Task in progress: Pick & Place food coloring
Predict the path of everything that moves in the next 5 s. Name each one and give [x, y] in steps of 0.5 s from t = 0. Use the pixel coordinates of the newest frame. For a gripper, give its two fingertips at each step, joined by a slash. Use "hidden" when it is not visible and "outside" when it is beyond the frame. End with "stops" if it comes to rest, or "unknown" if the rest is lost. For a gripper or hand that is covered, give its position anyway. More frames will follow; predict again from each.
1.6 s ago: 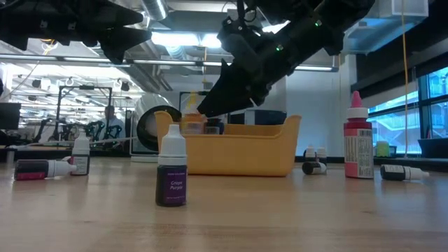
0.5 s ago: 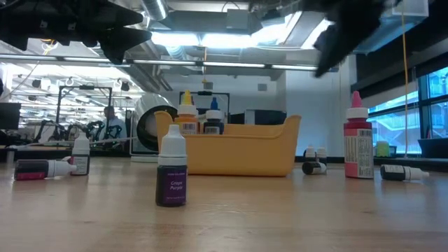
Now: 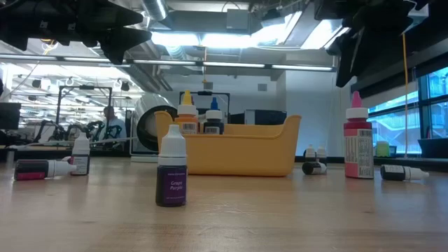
pink food coloring bottle: [358, 139] [358, 139] [358, 139] [355, 138] [337, 117] [273, 71] [263, 72] [249, 82] [242, 88] [248, 92] [249, 93]
yellow food coloring bottle: [187, 133] [187, 133] [187, 133] [187, 133] [181, 133] [156, 132] [157, 132] [157, 132] [157, 132] [164, 132] [173, 133]
blue food coloring bottle: [214, 136] [214, 136] [214, 136] [214, 136] [209, 136] [190, 135] [190, 135] [190, 135] [190, 135] [195, 135] [200, 135]
purple-capped food coloring bottle: [192, 135] [192, 135] [192, 135] [192, 135] [188, 135] [171, 134] [171, 134] [171, 134] [171, 134] [175, 134] [179, 135]
yellow plastic bin: [228, 146] [228, 146] [228, 146] [228, 146] [222, 146] [199, 146] [199, 146] [199, 146] [199, 146] [205, 146] [214, 146]
robot's left gripper: [152, 34]/[143, 19] [152, 34]/[143, 19] [152, 35]/[143, 19] [152, 34]/[143, 19] [152, 35]/[143, 19] [152, 34]/[143, 19] [151, 35]/[143, 19] [111, 122]/[110, 107] [119, 131]/[120, 120] [132, 141]/[134, 130] [143, 148]/[144, 134]
robot's right gripper: [352, 75]/[339, 86] [360, 102]/[348, 107] [360, 112]/[349, 115] [359, 122]/[351, 123] [341, 93]/[335, 95] [288, 62]/[285, 66] [264, 45]/[262, 50] [249, 67]/[246, 70] [252, 71]/[249, 75] [256, 74]/[252, 77] [260, 77]/[256, 79]

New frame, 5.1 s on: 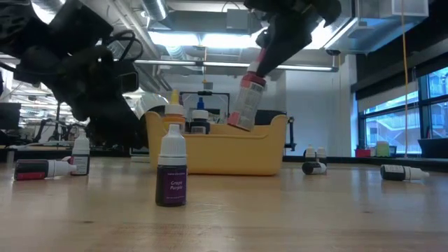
pink food coloring bottle: [249, 93] [219, 111] [208, 121] [208, 132] [208, 133] [208, 133] [206, 130] [206, 130] [200, 138] [201, 151] hidden
yellow food coloring bottle: [174, 133] [175, 133] [175, 133] [175, 133] [175, 133] [175, 133] [174, 133] [174, 133] [179, 130] [195, 134] hidden
robot's left gripper: [142, 145]/[141, 130] [158, 53]/[150, 29] [152, 12]/outside [153, 15]/outside stops
robot's right gripper: [256, 75]/[252, 78] [229, 91]/[228, 93] [218, 97]/[219, 99] [218, 114]/[218, 115] [215, 114]/[216, 114] [215, 114]/[216, 114] [213, 112]/[214, 112] [213, 112]/[214, 112] [209, 120]/[210, 121] [205, 120]/[207, 120] [219, 125]/[219, 125]

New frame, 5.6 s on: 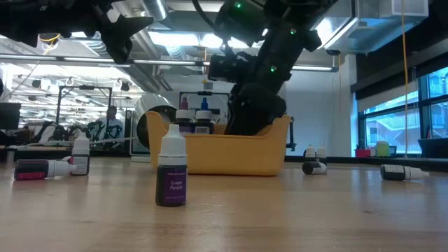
pink food coloring bottle: hidden hidden hidden hidden hidden hidden hidden hidden [235, 133] [239, 128] [242, 123]
yellow plastic bin: [218, 146] [220, 146] [222, 146] [223, 146] [224, 146] stops
robot's right gripper: [223, 150]/[222, 144] [222, 157]/[222, 154] [235, 145]/[234, 142] [238, 118]/[238, 118] [243, 127]/[238, 123] [249, 149]/[242, 144] [245, 161]/[240, 157] [248, 160]/[245, 157] [250, 135]/[246, 130] [253, 95]/[245, 87] [256, 95]/[245, 92]

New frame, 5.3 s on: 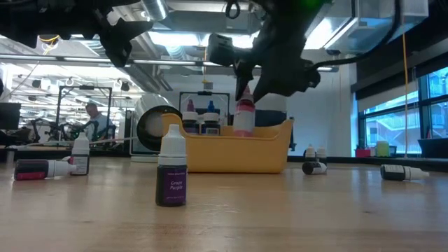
pink food coloring bottle: [244, 120] [244, 126] [244, 133] [242, 137] [242, 137] [242, 137] [242, 137] [242, 137] [242, 137] hidden hidden
robot's right gripper: [252, 100]/[239, 98] [253, 109]/[241, 107] [253, 109]/[240, 108] [251, 107]/[233, 103] [276, 88]/[257, 81] [242, 97]/[223, 91] [246, 111]/[227, 106] [232, 121]/[224, 117] [228, 132]/[222, 128] [230, 149]/[225, 145] [230, 151]/[224, 145]

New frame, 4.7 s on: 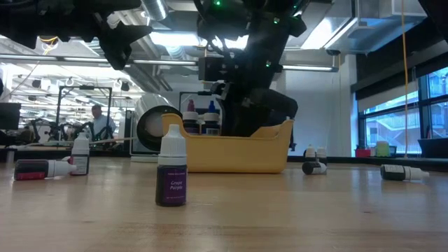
robot's right gripper: [230, 151]/[224, 146] [228, 147]/[222, 142] [225, 145]/[219, 142] [225, 153]/[220, 149] [224, 157]/[221, 153] [225, 156]/[222, 153] [226, 155]/[226, 155] [231, 160]/[225, 154] [228, 160]/[220, 152] [228, 159]/[223, 154] [228, 155]/[226, 153]

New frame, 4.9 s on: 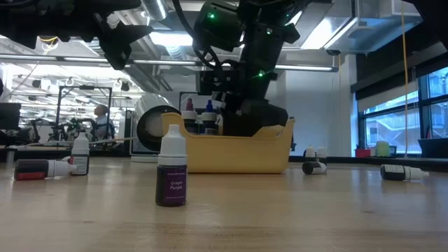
yellow food coloring bottle: hidden hidden hidden hidden hidden hidden [221, 102] [215, 102] [203, 107] [196, 114] [193, 120]
robot's right gripper: [228, 155]/[226, 152] [228, 155]/[226, 152] [228, 159]/[219, 153] [227, 169]/[218, 160] [229, 165]/[225, 160] [232, 148]/[226, 142] [241, 113]/[233, 105] [234, 92]/[222, 86] [211, 97]/[196, 89] [209, 102]/[194, 93] [206, 108]/[190, 99]

